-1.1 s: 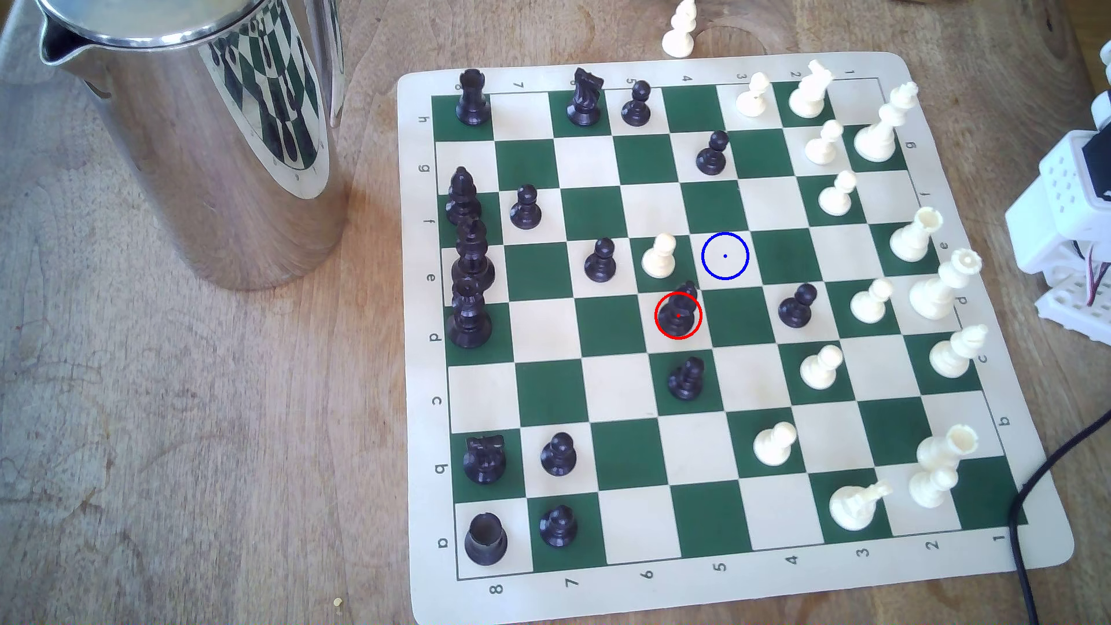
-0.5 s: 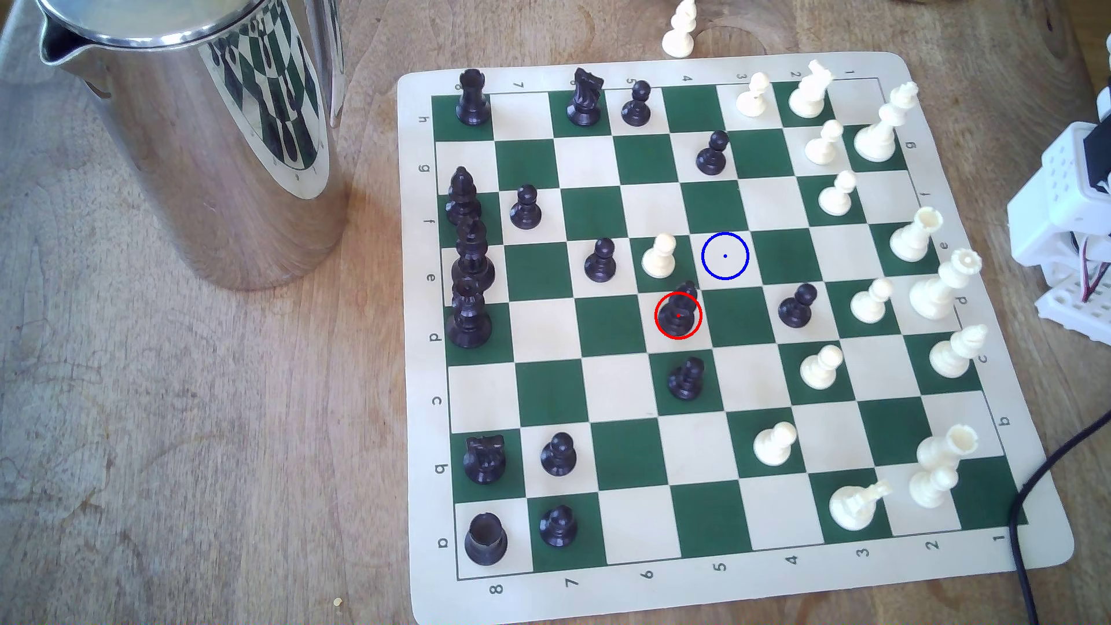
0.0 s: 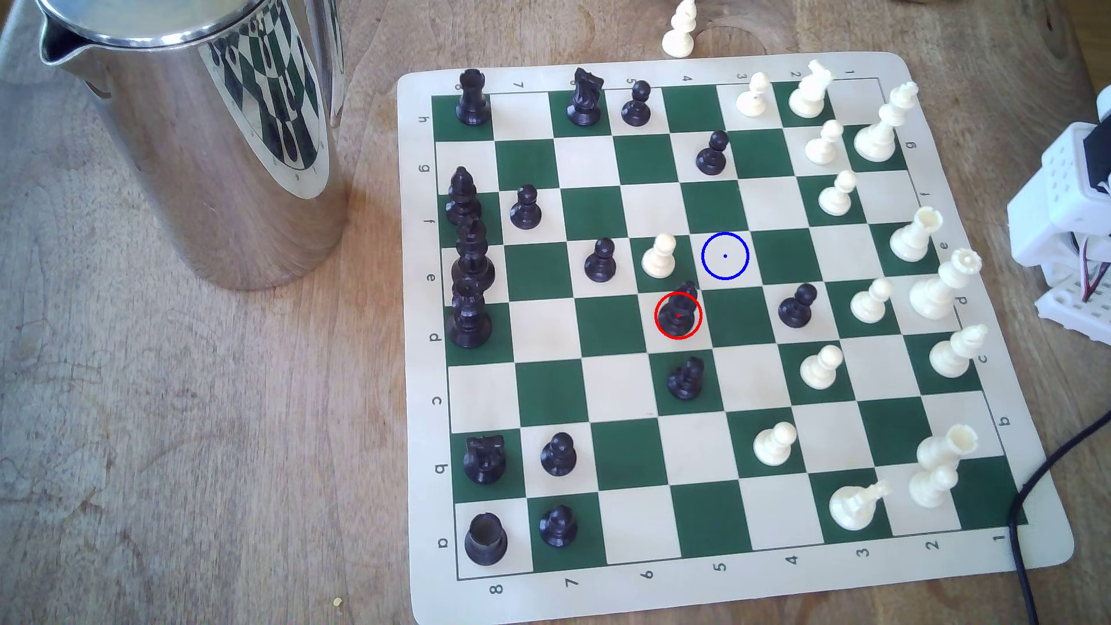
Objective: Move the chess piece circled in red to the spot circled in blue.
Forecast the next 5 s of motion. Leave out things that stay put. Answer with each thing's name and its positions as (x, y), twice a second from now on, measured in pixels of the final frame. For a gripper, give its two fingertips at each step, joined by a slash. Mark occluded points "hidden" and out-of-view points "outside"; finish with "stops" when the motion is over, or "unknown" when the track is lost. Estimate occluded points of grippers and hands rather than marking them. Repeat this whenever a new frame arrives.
gripper: outside outside (966, 129)/(966, 129) (825, 250)/(817, 228) (701, 267)/(701, 239) (682, 286)/(683, 255) (686, 296)/(686, 268) (685, 324)/(685, 294) (680, 314)/(680, 284) (668, 303)/(669, 282) (673, 311)/(673, 297)

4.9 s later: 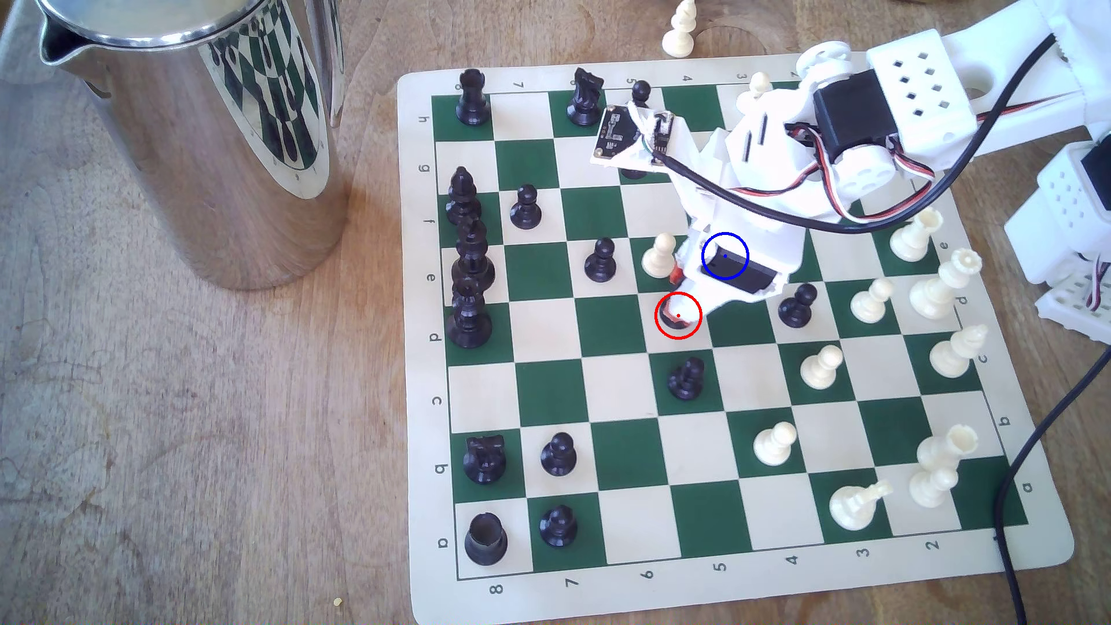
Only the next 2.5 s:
black chess bishop: (679, 307) (689, 269) (733, 232) (744, 225) (734, 239) (724, 253)
gripper: (673, 311)/(673, 297) (686, 273)/(686, 259) (749, 215)/(749, 202) (727, 231)/(728, 218) (720, 250)/(721, 237) (721, 260)/(722, 247)

